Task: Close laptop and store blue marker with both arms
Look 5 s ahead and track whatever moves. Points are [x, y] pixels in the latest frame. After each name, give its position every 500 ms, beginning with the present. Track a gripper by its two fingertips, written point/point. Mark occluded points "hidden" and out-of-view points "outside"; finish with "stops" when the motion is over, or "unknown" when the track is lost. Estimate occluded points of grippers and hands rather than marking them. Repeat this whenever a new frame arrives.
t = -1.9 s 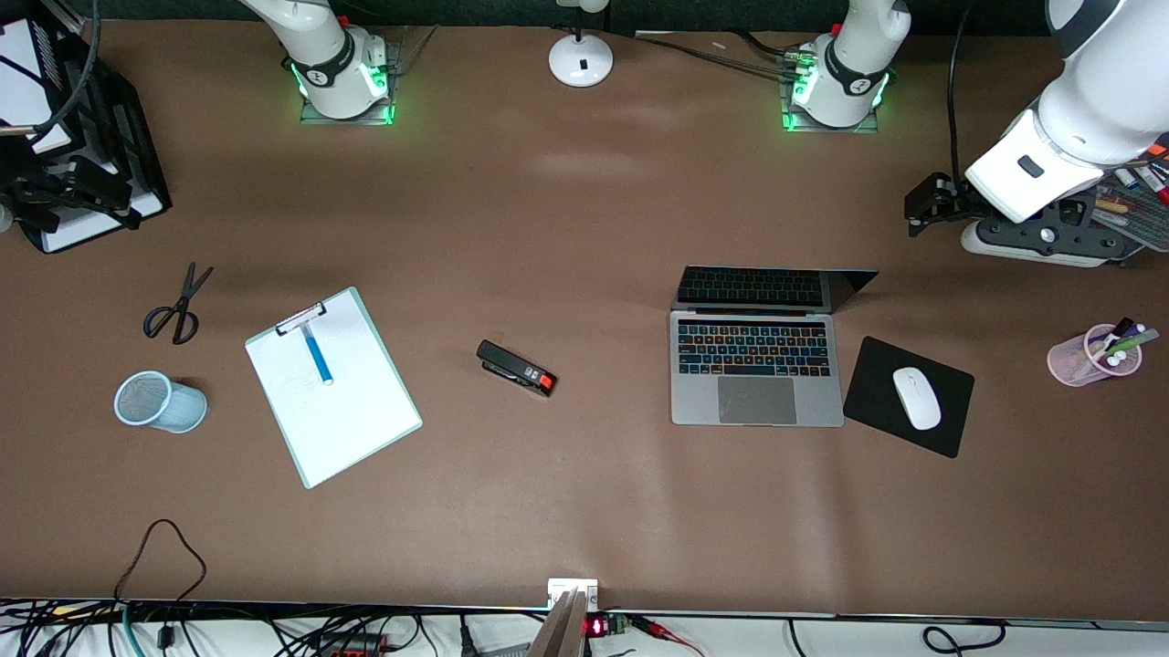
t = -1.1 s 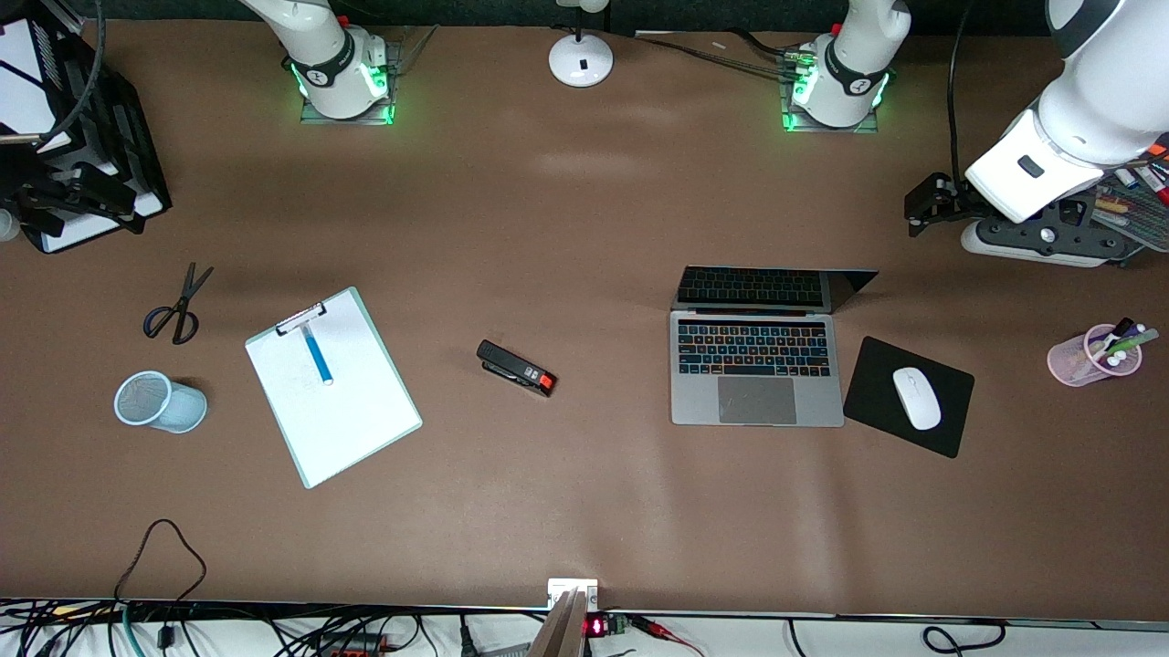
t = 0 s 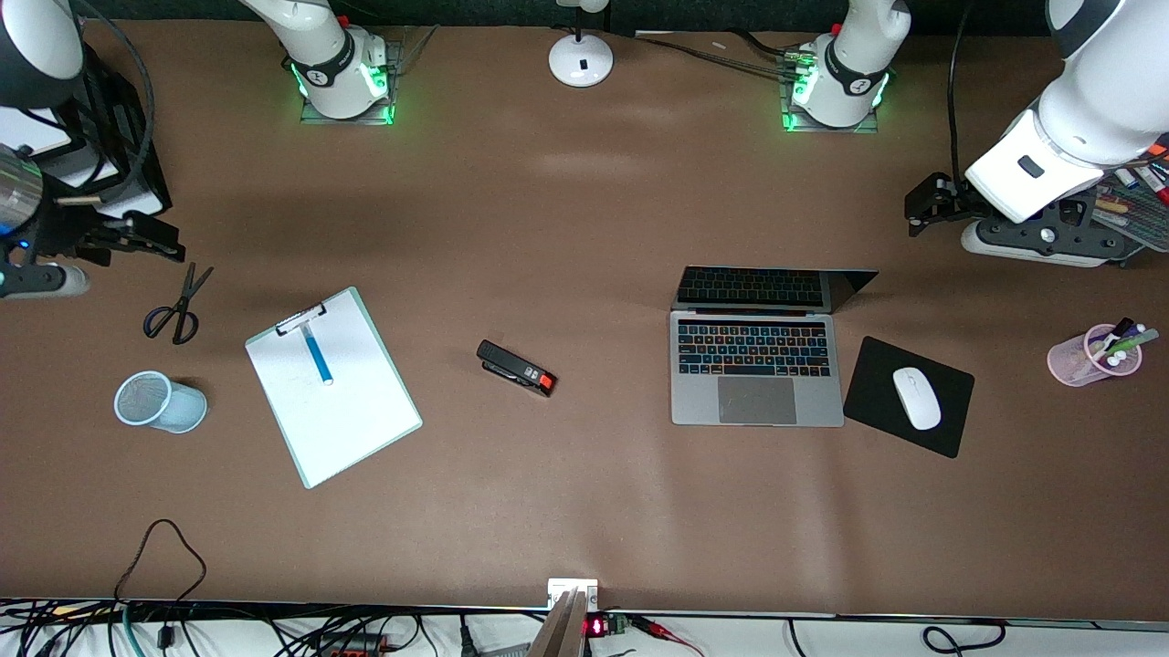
silver laptop: [758, 345] [758, 345] [758, 345] [758, 345] [758, 345] [758, 345] [758, 345] [758, 352] [758, 367] stops
blue marker: [316, 352] [316, 352] [316, 352] [316, 352] [316, 352] [316, 352] [316, 352] [316, 353] [300, 361] [238, 374] [176, 385]
robot's left gripper: [913, 230]/[987, 239] [912, 230]/[985, 239] [898, 242]/[968, 251] [877, 230]/[913, 236] [840, 196]/[840, 196] [791, 223]/[791, 223] [768, 241]/[768, 241] [755, 289]/[755, 289] [764, 334]/[764, 334] [765, 384]/[766, 384] [758, 403]/[758, 403]
robot's right gripper: [112, 260]/[180, 256] [162, 299]/[223, 294] [217, 341]/[273, 324] [259, 370]/[297, 350] [287, 377]/[313, 361] [305, 381]/[326, 368] [310, 386]/[328, 375] [322, 386]/[333, 378] [316, 394]/[325, 389] [270, 396]/[279, 390] [212, 398]/[220, 390]

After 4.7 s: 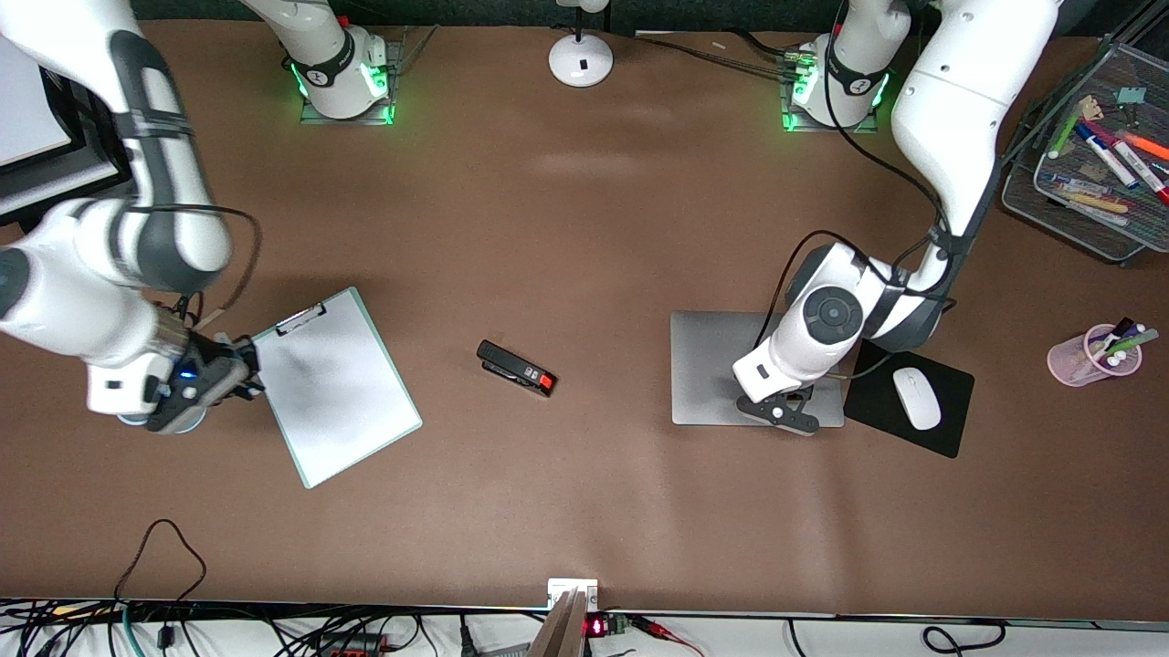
blue marker: [197, 380] [163, 388] [157, 398] [148, 394] [145, 388] [157, 407] stops
robot's left gripper: [760, 394]/[760, 394] [758, 404]/[760, 405] [755, 404]/[784, 412] [770, 389]/[827, 402] [822, 334]/[890, 344] [884, 271]/[958, 279] [926, 287]/[1000, 291] [930, 274]/[1002, 277] stops
robot's right gripper: [249, 395]/[258, 388] [193, 402]/[200, 393] [179, 413]/[185, 403] [165, 408]/[171, 398] [158, 398]/[164, 388] [140, 403]/[158, 375] [99, 419]/[137, 368] [118, 398]/[154, 351] [127, 367]/[173, 333] [120, 299]/[184, 279] [97, 238]/[173, 225]

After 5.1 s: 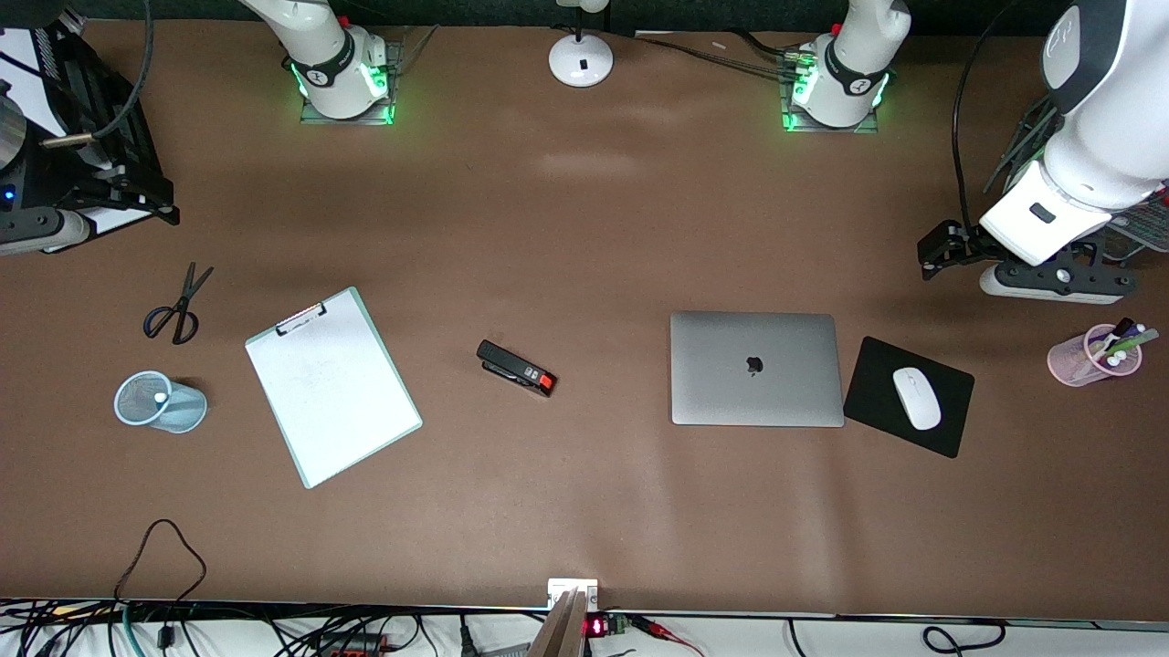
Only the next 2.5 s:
robot's right gripper: [97, 231]/[173, 219] [101, 216]/[174, 209] [103, 215]/[175, 214] [122, 236]/[191, 229] [122, 232]/[193, 224] [111, 223]/[184, 216]

